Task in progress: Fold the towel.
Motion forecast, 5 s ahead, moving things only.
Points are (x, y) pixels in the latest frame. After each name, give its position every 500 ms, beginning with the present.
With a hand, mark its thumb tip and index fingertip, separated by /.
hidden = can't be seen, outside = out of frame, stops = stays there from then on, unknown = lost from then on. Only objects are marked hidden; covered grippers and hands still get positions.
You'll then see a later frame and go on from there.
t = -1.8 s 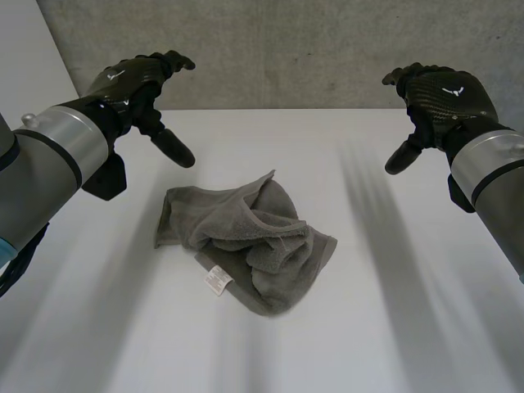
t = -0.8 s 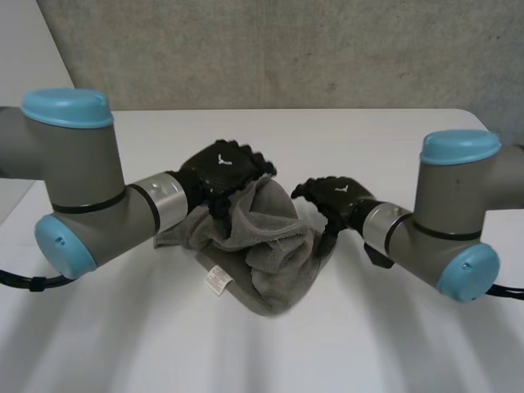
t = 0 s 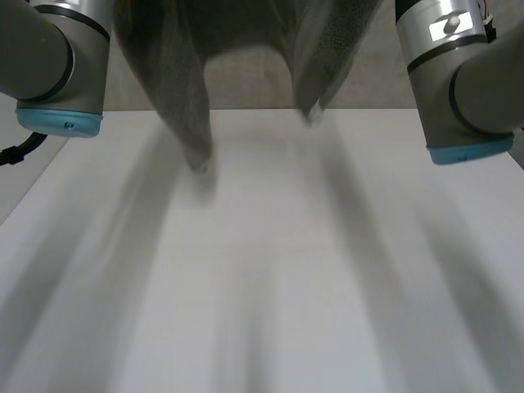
gray towel: (233, 25) (248, 196) (249, 213) (250, 223) (253, 224) (257, 223) (266, 198) (279, 191) (269, 157) (239, 37) (244, 143)
left robot hand: outside (187, 234)/(203, 199) (173, 266)/(191, 199) (154, 282)/(172, 201) (155, 273)/(172, 204) (166, 250)/(181, 204) (138, 196)/(152, 163) (104, 164)/(123, 125) (114, 185)/(135, 154) outside outside
right robot hand: outside (333, 229)/(292, 191) (339, 256)/(305, 206) (346, 275)/(319, 231) (366, 264)/(345, 241) (387, 246)/(370, 229) (411, 193)/(394, 173) (436, 128)/(413, 104) (432, 138)/(404, 113) outside outside

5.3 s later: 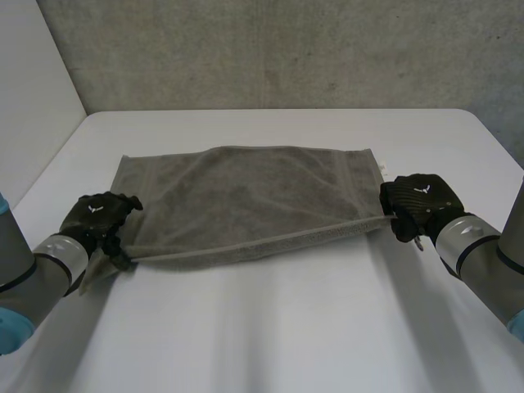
gray towel: (247, 206) (242, 215) (242, 217) (245, 211) (246, 225) (263, 237) (273, 229) (270, 222) (270, 221) (279, 222) (292, 223)
left robot hand: (125, 265)/(141, 207) (118, 276)/(129, 218) (106, 287)/(124, 237) (92, 280)/(106, 252) (78, 288)/(95, 260) (73, 283)/(94, 258) (120, 220)/(138, 191) (146, 218)/(158, 170) (144, 248)/(156, 183) (141, 259)/(154, 185) (138, 249)/(150, 174)
right robot hand: (402, 237)/(387, 213) (398, 248)/(382, 223) (396, 251)/(382, 227) (396, 252)/(382, 228) (425, 247)/(403, 221) (452, 251)/(419, 222) (412, 209)/(385, 175) (409, 213)/(383, 168) (427, 243)/(404, 208) (464, 224)/(443, 191) (467, 184)/(447, 138)

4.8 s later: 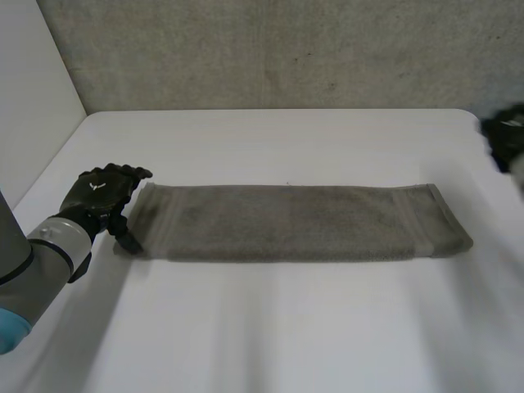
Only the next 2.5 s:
gray towel: (292, 223) (292, 223) (292, 223) (294, 226) (297, 230) (299, 233)
left robot hand: (138, 251)/(151, 175) (138, 246)/(148, 171) (142, 253)/(151, 177) (152, 242)/(160, 164) (166, 219)/(173, 138) (178, 201)/(183, 118)
right robot hand: (503, 170)/(481, 129) (414, 206)/(396, 152) (441, 240)/(426, 204) (400, 255)/(381, 223) (315, 257)/(288, 220) (246, 259)/(213, 218)

